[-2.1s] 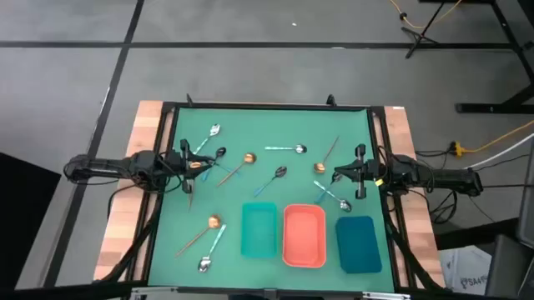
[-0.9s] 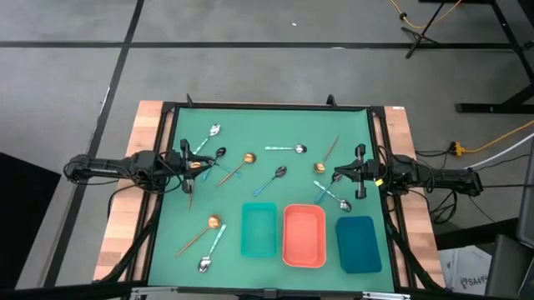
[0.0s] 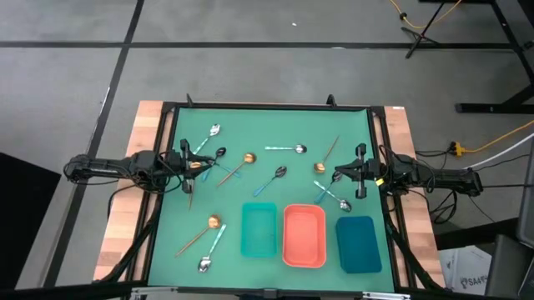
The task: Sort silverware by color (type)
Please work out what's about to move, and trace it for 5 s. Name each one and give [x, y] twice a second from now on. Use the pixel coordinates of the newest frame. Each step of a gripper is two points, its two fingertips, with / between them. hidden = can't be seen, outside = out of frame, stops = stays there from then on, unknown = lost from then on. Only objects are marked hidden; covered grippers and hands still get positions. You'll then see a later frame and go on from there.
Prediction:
robot's right gripper: [335, 169]/[335, 169] [335, 173]/[335, 168] [335, 177]/[335, 164] [335, 172]/[336, 160] [335, 169]/[335, 157] [329, 161]/[333, 149] [327, 156]/[330, 145] [331, 156]/[332, 146] [326, 158]/[326, 148] [326, 162]/[325, 152] [327, 162]/[326, 157]

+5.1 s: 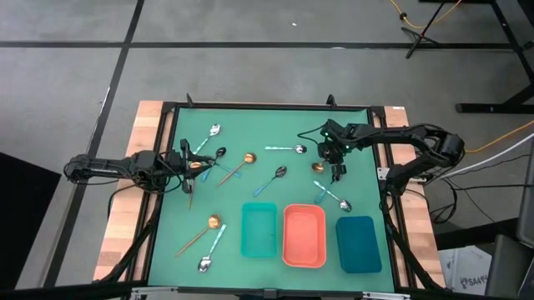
copper spoon: [328, 157] [329, 158] [330, 159] [331, 159] [332, 159] [333, 161] [335, 162] [335, 178] [348, 208] [374, 238] [374, 245]
robot's right gripper: [327, 162]/[326, 157] [328, 163]/[328, 160] [328, 162]/[328, 161] [328, 162]/[328, 161] [329, 160]/[329, 160] [331, 157]/[331, 156] [331, 163]/[331, 163] [331, 178]/[331, 178] [344, 208]/[344, 208] [367, 236]/[367, 236] [374, 247]/[374, 247]

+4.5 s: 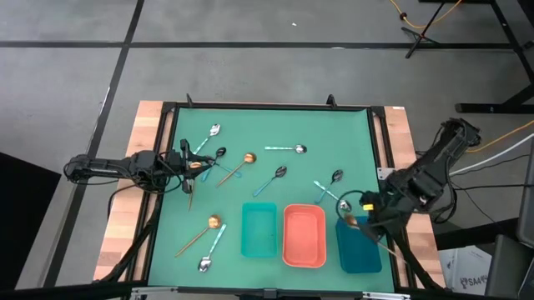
copper spoon: [374, 238] [374, 245] [372, 246] [368, 243] [364, 240] [363, 242] [363, 242] [359, 242] stops
robot's right gripper: [367, 236]/[367, 236] [374, 247]/[374, 247] [372, 242]/[372, 242] [362, 239]/[362, 239] [360, 236]/[360, 236] [358, 238]/[358, 238] [358, 238]/[358, 238] [357, 240]/[361, 238] [359, 241]/[362, 239] stops

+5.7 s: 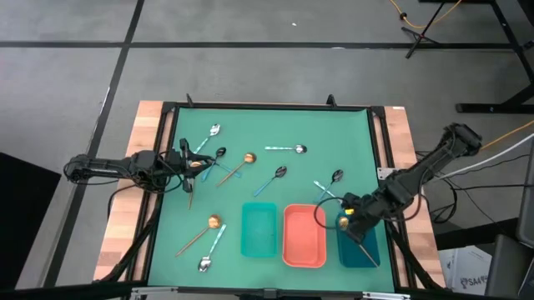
robot's right gripper: [349, 230]/[351, 227] [339, 216]/[340, 213] [333, 202]/[333, 198] [331, 189]/[330, 184] [333, 188]/[332, 184] [333, 187]/[332, 184] [333, 185]/[331, 181] [332, 186]/[330, 183] stops

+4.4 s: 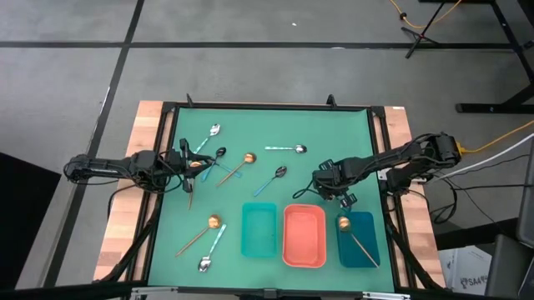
dark spoon with blue handle: [330, 187] [330, 186] [325, 182] [311, 173] [302, 183] [307, 217] [312, 234] [311, 233] [309, 227] stops
robot's right gripper: [333, 188]/[331, 184] [332, 186]/[332, 186] [328, 181]/[328, 181] [317, 175]/[317, 174] [299, 180]/[299, 180] [303, 219]/[303, 219] [307, 237]/[307, 237] [307, 237]/[307, 237] [306, 229]/[306, 229] stops

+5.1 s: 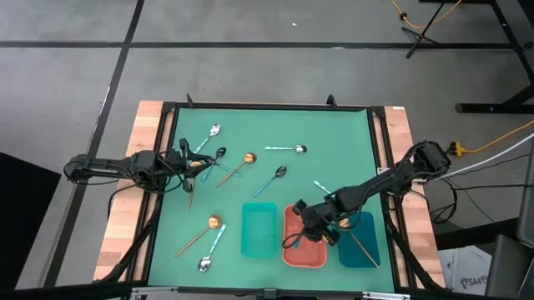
robot's left gripper: [211, 158]/[212, 164] [211, 158]/[212, 164] [211, 158]/[212, 164] [211, 158]/[212, 164] [210, 158]/[210, 162] [208, 154]/[207, 158] [214, 164]/[213, 167] [225, 167]/[226, 171] [240, 165]/[243, 170] [243, 158]/[246, 161] [240, 160]/[243, 163]
robot's right gripper: [304, 232]/[304, 232] [304, 232]/[304, 232] [306, 234]/[302, 230] [306, 234]/[301, 230] [306, 230]/[301, 225] [317, 221]/[312, 216] [329, 216]/[324, 210] [331, 205]/[327, 198] [336, 197]/[334, 190] [338, 191]/[336, 184] [336, 191]/[334, 184]

